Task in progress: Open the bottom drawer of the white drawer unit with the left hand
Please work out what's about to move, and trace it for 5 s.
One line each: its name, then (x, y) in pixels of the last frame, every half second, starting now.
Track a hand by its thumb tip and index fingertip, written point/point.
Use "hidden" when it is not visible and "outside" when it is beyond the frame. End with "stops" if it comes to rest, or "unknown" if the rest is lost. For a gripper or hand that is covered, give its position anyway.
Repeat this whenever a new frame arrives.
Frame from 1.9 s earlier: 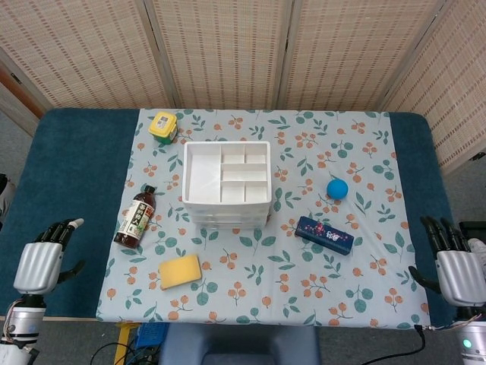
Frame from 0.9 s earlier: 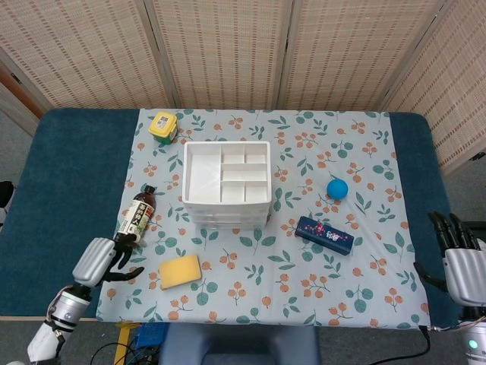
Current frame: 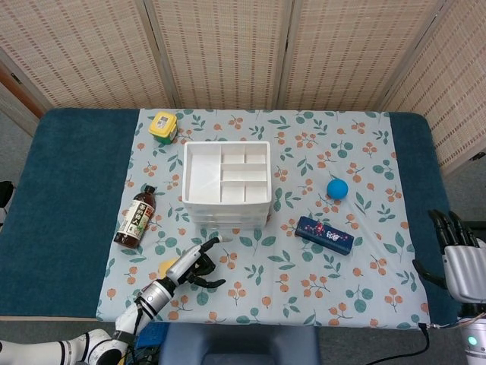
left robot hand: (225, 281)/(229, 239) (238, 259)/(240, 230) (240, 246)/(232, 224) (238, 245)/(229, 222) (238, 243)/(227, 221) (240, 237)/(230, 220) (239, 236)/(230, 220) (239, 234)/(230, 218) (240, 230)/(231, 215) (238, 232)/(230, 218) (235, 238)/(228, 225)
right robot hand: (414, 261)/(430, 211) (416, 259)/(434, 208) (418, 258)/(437, 208) (418, 259)/(436, 209) (418, 260)/(436, 211) (420, 262)/(439, 212) stops

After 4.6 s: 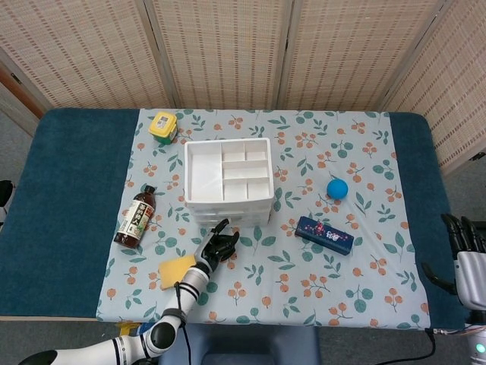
white drawer unit: (229, 182) (229, 185) (229, 185) (229, 185) (229, 185) (229, 185) (229, 185) (229, 185) (230, 186) (231, 189) (233, 194)
clear plastic drawer: (231, 205) (231, 209) (231, 209) (231, 209) (231, 209) (231, 209) (231, 209) (231, 211) (232, 218) (232, 225) (233, 231)
small white ball: hidden (248, 221) (249, 221) (249, 221) (249, 221) (249, 221) (249, 221) (250, 223) (250, 231) (250, 240) (252, 247)
left robot hand: (238, 233)/(229, 218) (235, 240)/(227, 227) (229, 249)/(223, 231) (223, 252)/(219, 230) (217, 246)/(218, 221) (218, 242)/(219, 218) (220, 241)/(223, 219) (222, 243)/(227, 223) (222, 251)/(228, 232) (221, 260)/(229, 241) (221, 266)/(229, 246)

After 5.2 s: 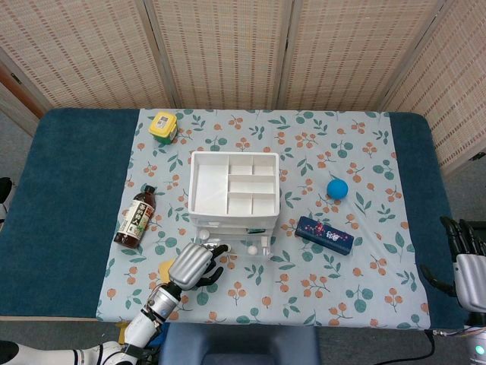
clear plastic drawer: (234, 233) (232, 232) (232, 234) (231, 241) (230, 248) stops
small white ball: (252, 250) (248, 249) (248, 250) (245, 258) (242, 265) stops
left robot hand: (222, 268)/(230, 248) (219, 265)/(228, 244) (219, 265)/(228, 248) (217, 270)/(226, 256) (214, 275)/(223, 260) (211, 269)/(222, 254) (212, 254)/(224, 243) (223, 250)/(237, 252) (235, 254)/(247, 264) (239, 257)/(250, 268) (240, 259)/(250, 271)
right robot hand: (421, 266)/(441, 217) (422, 266)/(443, 218) (424, 267)/(445, 219) (424, 268)/(445, 220) (426, 266)/(447, 219) (429, 264)/(450, 216) stops

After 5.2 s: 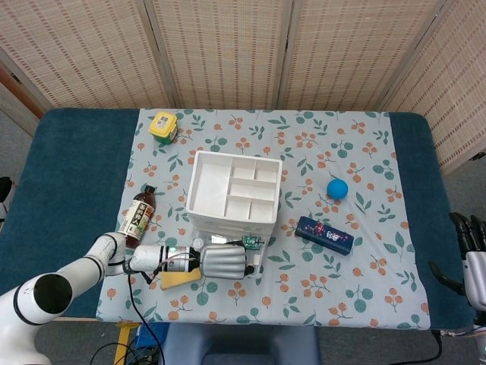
small white ball: (241, 267) hidden hidden hidden hidden hidden hidden hidden (162, 237) (150, 238) (158, 241)
left robot hand: (240, 260)/(250, 271) (241, 261)/(251, 273) (243, 262)/(253, 273) (245, 263)/(255, 272) (247, 262)/(256, 271) (246, 259)/(256, 265) (229, 253)/(240, 252) (193, 243)/(205, 236) (156, 242)/(168, 230) (146, 244)/(155, 230) (151, 246)/(163, 225)

